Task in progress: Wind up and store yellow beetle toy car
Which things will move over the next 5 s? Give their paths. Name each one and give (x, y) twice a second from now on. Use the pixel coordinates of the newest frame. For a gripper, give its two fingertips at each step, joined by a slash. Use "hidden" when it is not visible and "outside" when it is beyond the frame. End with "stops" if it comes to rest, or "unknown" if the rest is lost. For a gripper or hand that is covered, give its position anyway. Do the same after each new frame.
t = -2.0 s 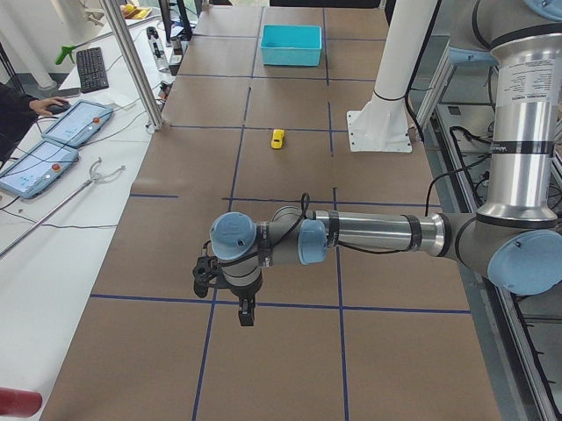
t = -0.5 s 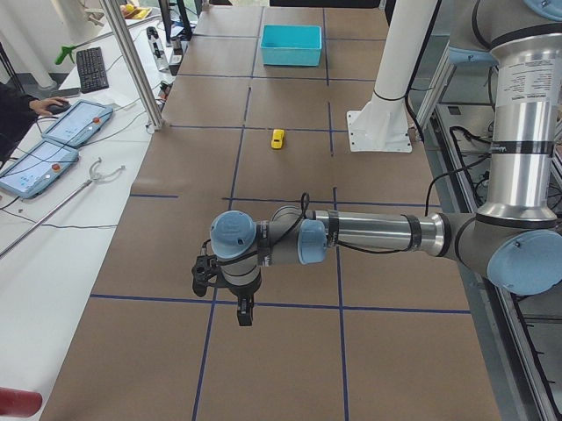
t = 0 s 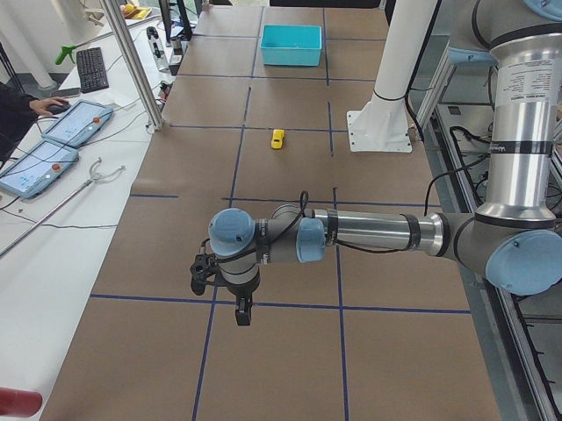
robot's left gripper: (246, 318)/(248, 284) (230, 279)/(237, 249) (235, 222)/(250, 200) (241, 168)/(265, 159) (266, 137)/(290, 137) (272, 125)/(293, 128) (270, 125)/(289, 128) (269, 129)/(288, 132) (272, 133)/(290, 136) (270, 133)/(288, 137) (272, 135)/(285, 138)

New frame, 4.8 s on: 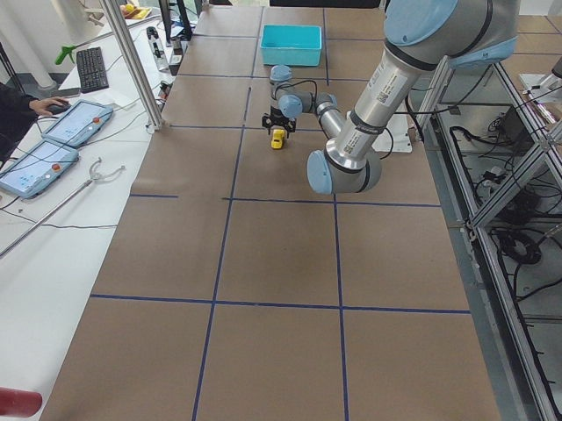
yellow beetle toy car: (278, 139) (277, 136) (276, 133) (277, 130) (281, 131) (282, 133) (281, 135) (280, 138) (279, 142) (277, 146) (276, 152)
robot's left gripper: (270, 135)/(286, 138) (274, 136)/(283, 138) (272, 130)/(281, 132) (272, 127)/(281, 129) (279, 127)/(288, 130) (278, 129)/(287, 131) (277, 131)/(286, 133) (277, 134)/(286, 136) (275, 137)/(284, 139) (275, 141)/(284, 144) (275, 146)/(284, 149)

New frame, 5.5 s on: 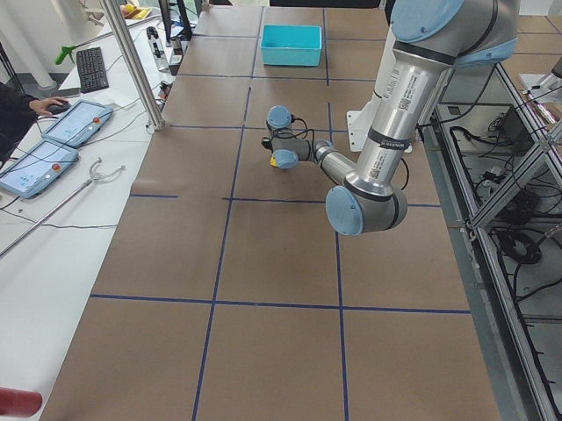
yellow beetle toy car: (276, 158) hidden hidden hidden (290, 73) stops
robot's left gripper: (274, 152)/(283, 154) (272, 161)/(282, 164) (263, 161)/(284, 166) (256, 161)/(277, 164) (237, 161)/(260, 158) (227, 177)/(251, 168) (204, 205)/(225, 190) (201, 263)/(214, 237) (224, 305)/(233, 275) (236, 319)/(244, 287) (252, 319)/(258, 285)
robot's right gripper: (274, 7)/outside (274, 7)/outside (274, 7)/outside (274, 7)/outside (274, 6)/outside (271, 4)/outside (270, 2)/outside outside outside (286, 1)/outside (287, 15)/(272, 13)

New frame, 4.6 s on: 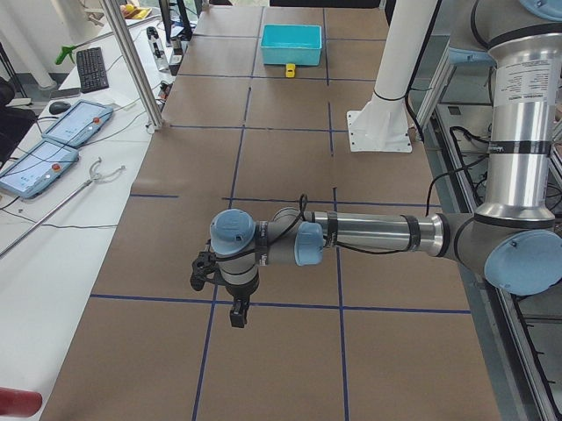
yellow beetle toy car: (290, 70) (290, 70) (290, 70) (290, 70) (290, 70) (290, 70) (290, 70) (292, 58) (294, 45) (295, 40) (296, 37)
robot's left gripper: (242, 321)/(249, 289) (253, 315)/(259, 282) (256, 314)/(259, 281) (256, 317)/(258, 284) (253, 321)/(257, 288) stops
robot's right gripper: (286, 3)/outside (287, 20)/(272, 18) (291, 37)/(274, 36) (292, 56)/(276, 54) (297, 68)/(281, 66) (298, 74)/(283, 72) (294, 76)/(286, 75) (294, 73)/(286, 72) (297, 53)/(289, 52) (301, 40)/(293, 40) (298, 45)/(291, 45)

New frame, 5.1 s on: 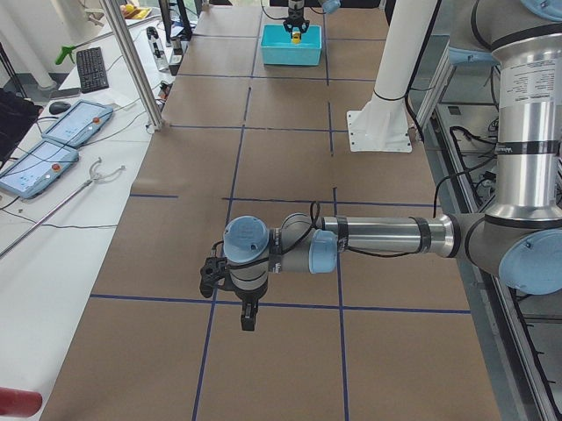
robot's right gripper: (298, 46)/(290, 45) (296, 50)/(289, 49) (295, 54)/(288, 53) (296, 57)/(289, 56) (299, 56)/(288, 55) (301, 49)/(286, 48) (297, 26)/(285, 23) (293, 13)/(285, 8) (289, 9)/(290, 2) (289, 5)/outside (291, 7)/outside

